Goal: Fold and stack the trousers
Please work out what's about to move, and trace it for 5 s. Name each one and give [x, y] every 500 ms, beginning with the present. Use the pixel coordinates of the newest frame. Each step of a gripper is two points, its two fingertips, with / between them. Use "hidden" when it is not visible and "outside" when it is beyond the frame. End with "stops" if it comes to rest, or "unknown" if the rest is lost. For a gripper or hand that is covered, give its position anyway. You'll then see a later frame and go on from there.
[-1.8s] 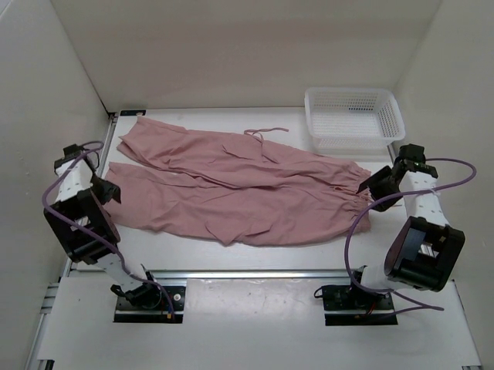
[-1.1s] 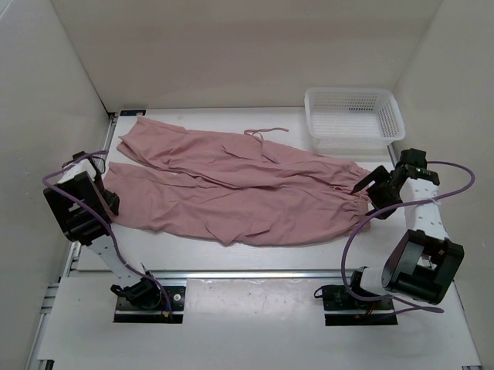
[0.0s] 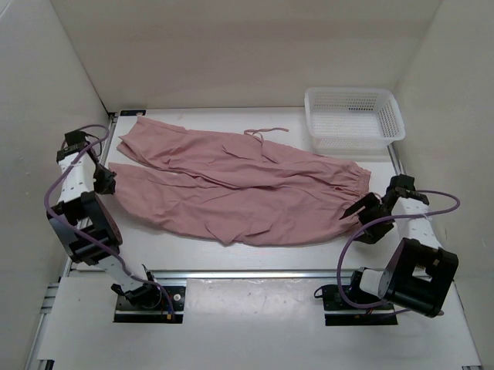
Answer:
pink trousers: [234, 187] [236, 186] [242, 181] [243, 193] [246, 193] [253, 174] [261, 165] stops
robot's left gripper: [112, 192]/[112, 192] [110, 183]/[110, 183] [108, 174]/[108, 174] [108, 176]/[108, 176] [114, 159]/[114, 159] [139, 124]/[139, 124] [150, 119]/[150, 119] [155, 108]/[163, 104] [146, 124]/[164, 114] [150, 168]/[168, 156] [151, 170]/[169, 157]
robot's right gripper: [342, 219]/[355, 238] [349, 219]/[356, 233] [369, 210]/[369, 210] [382, 220]/[382, 220] [387, 222]/[387, 222] [392, 202]/[392, 202] [393, 186]/[393, 186] [389, 173]/[391, 176] [380, 180]/[391, 196] [368, 191]/[381, 209] [371, 195]/[383, 212]

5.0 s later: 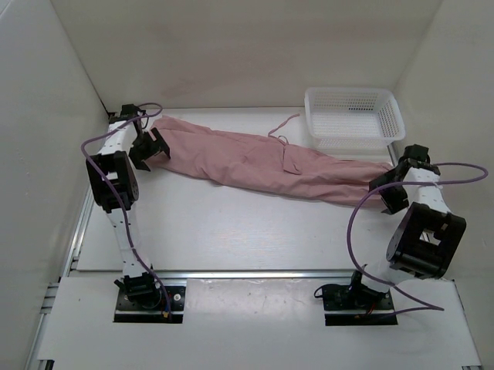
pink trousers: [260, 163] [261, 163] [257, 175] [248, 193] [244, 200] stops
robot's left gripper: [150, 170]/[168, 158] [164, 156]/[164, 156] [159, 167]/[159, 167] [132, 189]/[132, 189] [118, 162]/[125, 156] [138, 173]/[144, 168] [132, 154]/[134, 152] [129, 161]/[136, 155] [113, 202]/[129, 185] [125, 190]/[125, 190] [153, 136]/[153, 136]
robot's right gripper: [372, 193]/[383, 210] [371, 198]/[374, 201] [371, 209]/[371, 209] [372, 219]/[372, 219] [379, 197]/[391, 214] [375, 187]/[387, 203] [374, 186]/[386, 202] [374, 186]/[386, 202] [372, 187]/[384, 202] [373, 186]/[385, 202] [374, 183]/[387, 199]

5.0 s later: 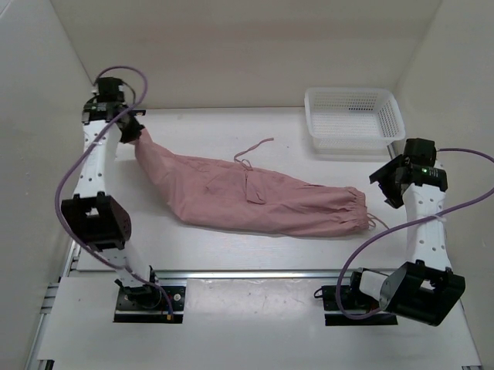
pink trousers: [242, 197] [259, 201] [262, 202] [262, 202] [262, 202] [260, 201] [258, 203] stops
robot's left gripper: [138, 138]/[138, 138] [224, 198]/[250, 202] [236, 180]/[257, 182] [248, 193]/[271, 196] [254, 198]/[261, 199] [253, 187]/[254, 187] [232, 188]/[255, 196] [233, 190]/[257, 198] [243, 198]/[243, 198] [239, 187]/[239, 187] [223, 178]/[245, 183]
robot's right gripper: [374, 183]/[387, 199] [370, 190]/[383, 206] [370, 190]/[383, 207] [368, 192]/[381, 208] stops

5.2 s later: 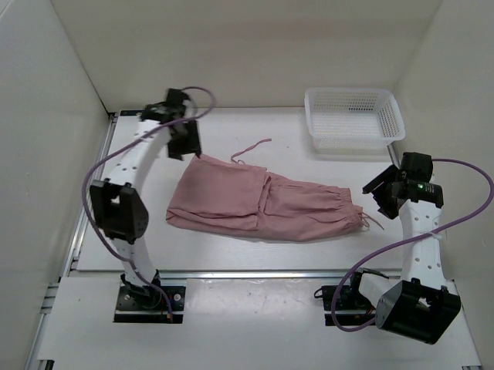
pink trousers: [257, 203] [257, 203] [247, 200] [217, 191] [227, 192] [244, 198] stops
robot's left gripper: [185, 160]/[201, 157] [170, 193]/[192, 187] [176, 189]/[176, 189] [167, 140]/[167, 140] [239, 157]/[239, 157] [279, 179]/[306, 178] [236, 184]/[236, 184] [215, 220]/[215, 220] [217, 164]/[218, 164] [147, 154]/[174, 142] unknown
robot's right gripper: [366, 192]/[379, 208] [365, 193]/[379, 209] [364, 194]/[378, 209] [364, 194]/[378, 209] [364, 194]/[378, 209] [364, 193]/[378, 208] [341, 196]/[341, 196] [290, 214]/[290, 214] [287, 166]/[298, 168] [352, 155]/[380, 167] unknown

